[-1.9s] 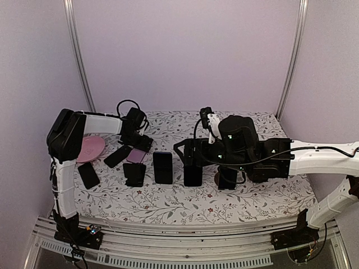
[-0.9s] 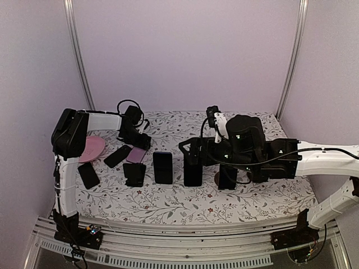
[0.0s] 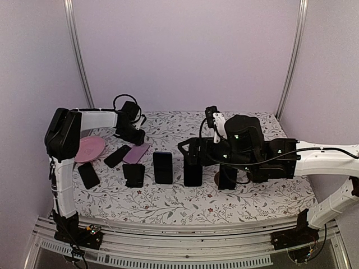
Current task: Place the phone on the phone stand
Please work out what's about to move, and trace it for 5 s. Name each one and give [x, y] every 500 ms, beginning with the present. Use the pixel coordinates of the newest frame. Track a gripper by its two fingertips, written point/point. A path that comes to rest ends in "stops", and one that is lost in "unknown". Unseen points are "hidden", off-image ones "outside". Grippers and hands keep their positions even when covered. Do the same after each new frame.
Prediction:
purple phone: [136, 154] [136, 154] [136, 154] [136, 152] [134, 151] [125, 149] [125, 150] [124, 150] [122, 150] [121, 148] [121, 136]
robot's left gripper: [134, 140]/[142, 142] [130, 141]/[143, 145] [126, 151]/[143, 157] [125, 152]/[142, 158] [125, 151]/[138, 155] [120, 151]/[132, 152] [112, 153]/[129, 155] [114, 149]/[131, 151] [116, 149]/[129, 151] [114, 147]/[127, 149] [115, 134]/[128, 135]
robot's right gripper: [179, 145]/[202, 143] [169, 140]/[193, 138] [169, 142]/[192, 139] [174, 145]/[197, 143] [175, 146]/[198, 144] [175, 146]/[198, 144] [175, 146]/[197, 144] [178, 142]/[201, 140] [179, 144]/[201, 142] [179, 144]/[201, 142] [173, 139]/[196, 138]

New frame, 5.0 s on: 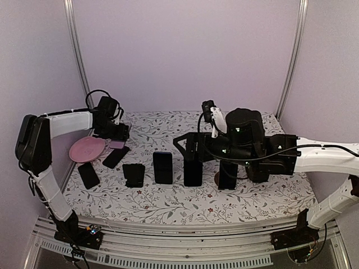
purple phone: [120, 136] [138, 135] [155, 135] [166, 133] [173, 131] [176, 134] [173, 132] [171, 131] [171, 130] [156, 129] [141, 130]
robot's left gripper: [114, 135]/[128, 137] [130, 120]/[144, 124] [150, 124]/[163, 133] [161, 127]/[173, 138] [162, 130]/[180, 146] [156, 134]/[172, 148] [156, 129]/[171, 143] [158, 131]/[174, 148] [162, 131]/[169, 137] [160, 132]/[162, 133] [139, 140]/[140, 141]
robot's right gripper: [175, 141]/[197, 139] [167, 117]/[186, 120] [161, 119]/[179, 124] [168, 121]/[173, 123] [177, 124]/[178, 125] [181, 124]/[183, 125] [182, 122]/[183, 123] [181, 121]/[183, 122] [180, 121]/[182, 122] [173, 113]/[184, 126] [151, 105]/[173, 112]

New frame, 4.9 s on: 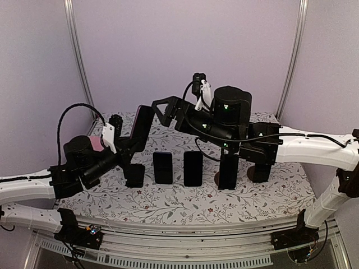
purple phone: [141, 129] [135, 135] [129, 142] [125, 147] [123, 148] [124, 151] [122, 157] [122, 162] [124, 164] [126, 166] [127, 168]
robot's left gripper: [139, 138]/[140, 138] [133, 152]/[134, 152] [127, 154]/[127, 155] [124, 156]/[124, 156] [123, 158]/[123, 158] [120, 148]/[117, 154] [100, 151]/[108, 146] [93, 142]/[103, 137] [95, 145]/[106, 141] stops
robot's right gripper: [153, 105]/[175, 113] [135, 115]/[159, 117] [126, 126]/[149, 126] [124, 136]/[136, 132] [128, 131]/[130, 131] [128, 134]/[129, 133] [123, 148]/[124, 146] [124, 150]/[124, 147] [126, 156]/[127, 154] [127, 158]/[128, 156] [128, 160]/[128, 158]

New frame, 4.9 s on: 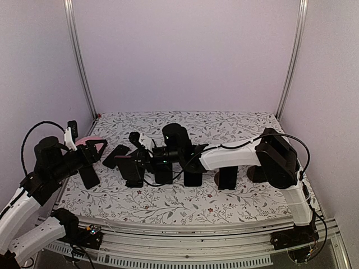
purple phone: [127, 168] [127, 168] [126, 169] [125, 163] [125, 157] [125, 157] [126, 159] [126, 159] [127, 159] [127, 160] [125, 164]
robot's left gripper: [96, 146]/[107, 142] [97, 146]/[107, 142] [97, 148]/[108, 144] [101, 150]/[113, 149] [109, 154]/[125, 155] [117, 159]/[135, 162] [118, 154]/[137, 156] [121, 152]/[137, 153] [122, 151]/[137, 152] [122, 153]/[137, 154] [117, 158]/[133, 159]
robot's right gripper: [128, 160]/[128, 158] [127, 161]/[127, 159] [126, 162]/[127, 160] [124, 152]/[126, 151] [125, 144]/[127, 143] [126, 143]/[127, 142] [126, 145]/[128, 144] [128, 145]/[129, 144] [128, 145]/[129, 144] [125, 143]/[132, 140] [136, 126]/[153, 120]

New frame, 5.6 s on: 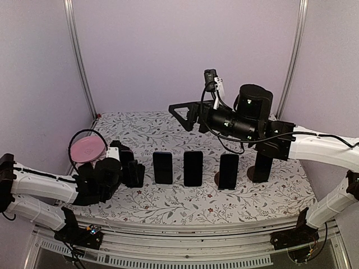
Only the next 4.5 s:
robot's left gripper: [120, 161]/[136, 161] [122, 162]/[139, 162] [123, 162]/[140, 161] [124, 162]/[140, 162] [124, 163]/[144, 163] [124, 163]/[145, 163] [122, 159]/[144, 159] [120, 152]/[141, 152] [110, 145]/[128, 145] [103, 149]/[122, 150]
robot's right gripper: [170, 108]/[188, 106] [180, 112]/[197, 110] [180, 113]/[197, 111] [181, 116]/[198, 113] [181, 115]/[198, 113] [181, 115]/[198, 113] [182, 114]/[200, 112] [199, 127]/[218, 125] [234, 132]/[252, 133] [255, 143]/[272, 147]

